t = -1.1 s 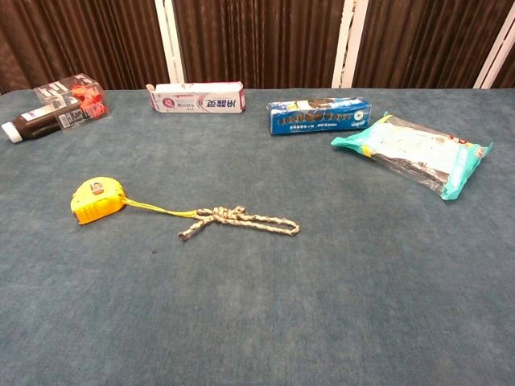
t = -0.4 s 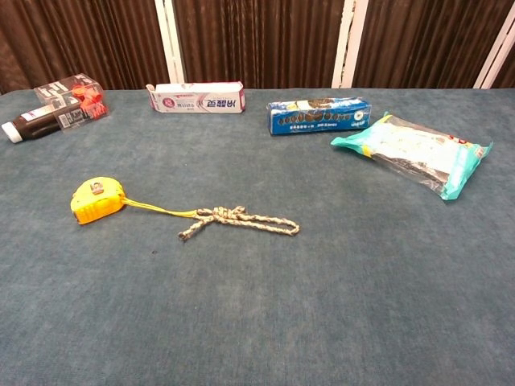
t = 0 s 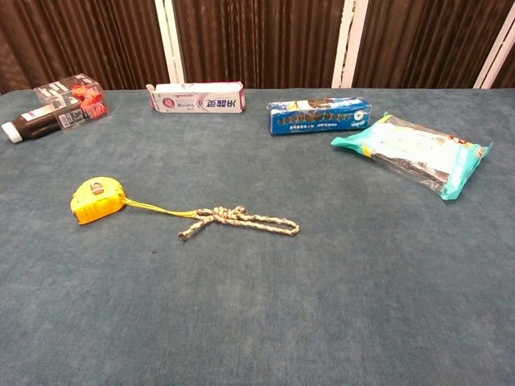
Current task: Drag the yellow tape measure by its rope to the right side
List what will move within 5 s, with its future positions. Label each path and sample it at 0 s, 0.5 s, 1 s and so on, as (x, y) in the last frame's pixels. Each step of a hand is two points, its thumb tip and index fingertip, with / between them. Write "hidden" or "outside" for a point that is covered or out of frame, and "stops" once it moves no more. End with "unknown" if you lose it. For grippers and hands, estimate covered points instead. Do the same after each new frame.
yellow tape measure: (98, 199) (98, 199) (98, 199) (98, 199) (98, 199) (98, 199) (99, 200) (102, 200) (123, 204) (165, 208) (240, 213)
knotted beige rope: (237, 220) (237, 220) (237, 220) (237, 220) (237, 220) (237, 221) (238, 223) (244, 223) (268, 211) (318, 201) (402, 197)
five-fingered robot hand: outside (437, 214)/(384, 130) (356, 245)/(307, 171) (327, 249)/(289, 195) (303, 248)/(278, 214) (298, 253)/(281, 228) (295, 248)/(293, 237) (300, 244)/(306, 236) (327, 224)/(334, 216) (372, 208)/(383, 201) (434, 201)/(445, 193)

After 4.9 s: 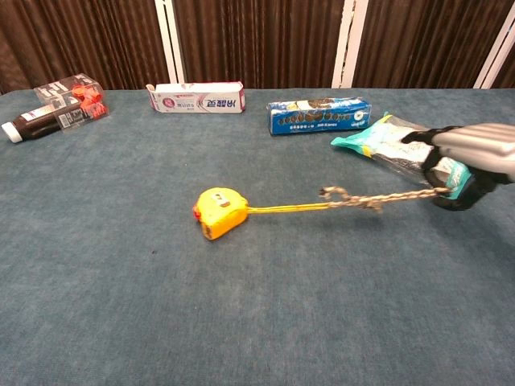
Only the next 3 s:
yellow tape measure: (220, 212) (320, 217) (426, 220) (452, 221) stops
knotted beige rope: (380, 198) (489, 191) hidden hidden (507, 195) stops
five-fingered robot hand: (434, 201)/(445, 193) outside outside outside (440, 162)/(405, 71) outside outside

